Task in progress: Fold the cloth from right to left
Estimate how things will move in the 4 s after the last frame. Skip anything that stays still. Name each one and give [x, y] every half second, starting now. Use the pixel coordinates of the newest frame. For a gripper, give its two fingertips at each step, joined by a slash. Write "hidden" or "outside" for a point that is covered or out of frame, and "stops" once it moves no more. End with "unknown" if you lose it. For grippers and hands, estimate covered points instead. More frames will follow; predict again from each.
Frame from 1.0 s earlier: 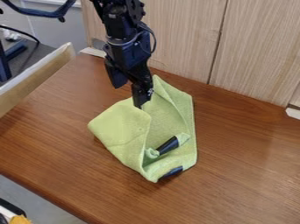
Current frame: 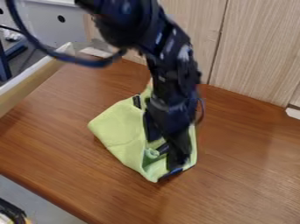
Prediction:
light green cloth: [149, 129] [149, 130] [148, 132] [150, 133] [155, 127] [152, 113] [149, 114] [145, 116] [142, 117]
black robot gripper: [151, 141]/[172, 170] [155, 165]/[170, 189] [154, 180]/[165, 194] [156, 182]/[162, 189] [163, 146]/[168, 151] [146, 100]/[151, 105] [131, 111]/[137, 116] [116, 122]/[122, 127] [101, 133]/[107, 137]

